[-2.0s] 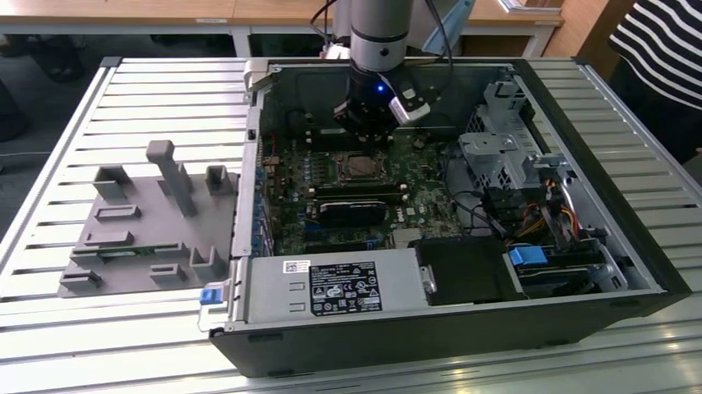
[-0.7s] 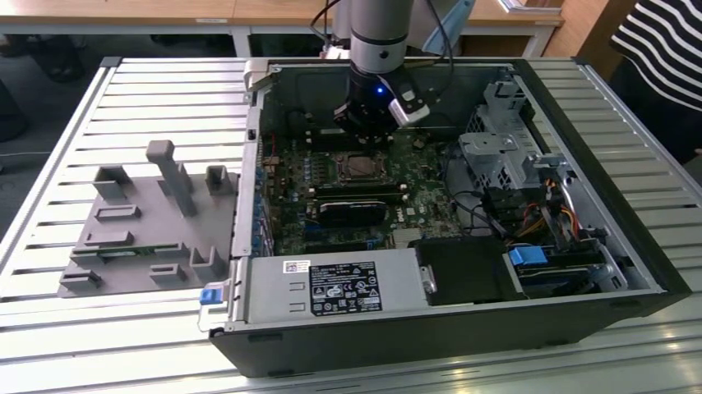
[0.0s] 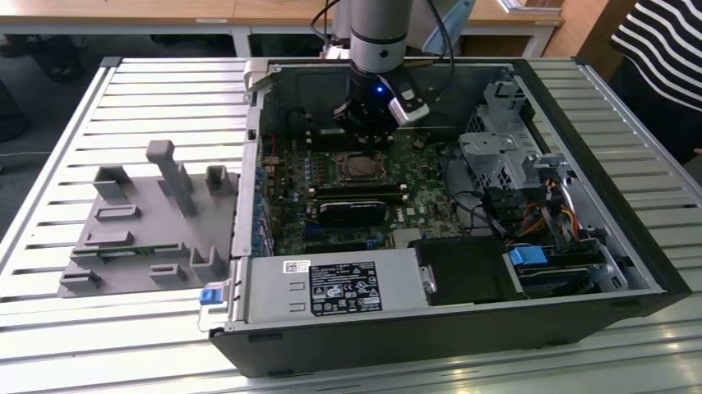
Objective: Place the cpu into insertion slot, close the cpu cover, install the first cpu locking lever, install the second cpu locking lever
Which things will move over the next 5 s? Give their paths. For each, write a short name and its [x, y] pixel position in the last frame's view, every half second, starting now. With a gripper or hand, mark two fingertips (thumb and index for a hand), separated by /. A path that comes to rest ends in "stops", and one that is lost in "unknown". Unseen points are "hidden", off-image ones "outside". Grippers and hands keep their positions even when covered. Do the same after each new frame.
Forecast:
human hand: outside outside outside outside outside outside outside outside outside [683, 150]/[691, 156] [663, 139]/[671, 151]

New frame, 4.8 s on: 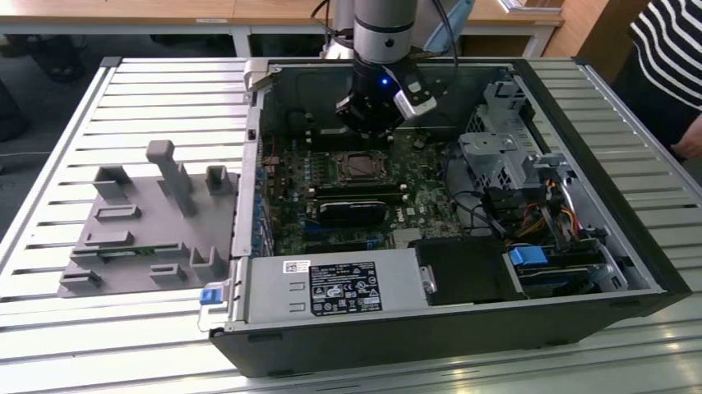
human hand: [671, 147]/[678, 158] [652, 128]/[660, 140] [647, 116]/[654, 128] [652, 109]/[656, 118] [652, 108]/[655, 116] [652, 107]/[655, 115] [652, 105]/[654, 113] outside outside outside outside

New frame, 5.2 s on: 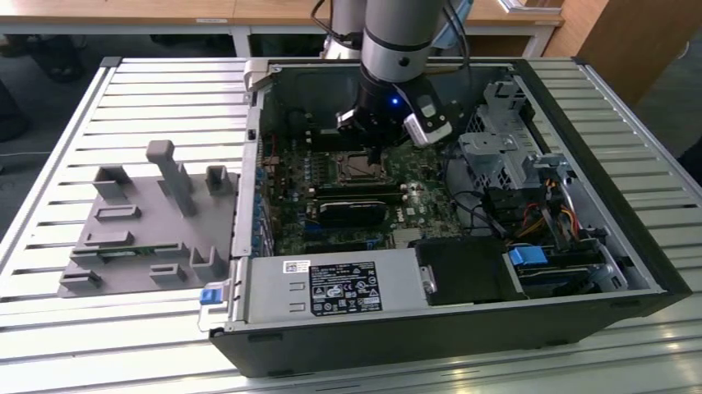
gripper: [373, 167]/[373, 168] [374, 173]/[373, 173] [369, 174]/[369, 174] [366, 176]/[366, 176] [358, 178]/[357, 178] [354, 180]/[353, 180] [353, 182]/[353, 182] [351, 184]/[351, 184] [349, 185]/[348, 185] stops

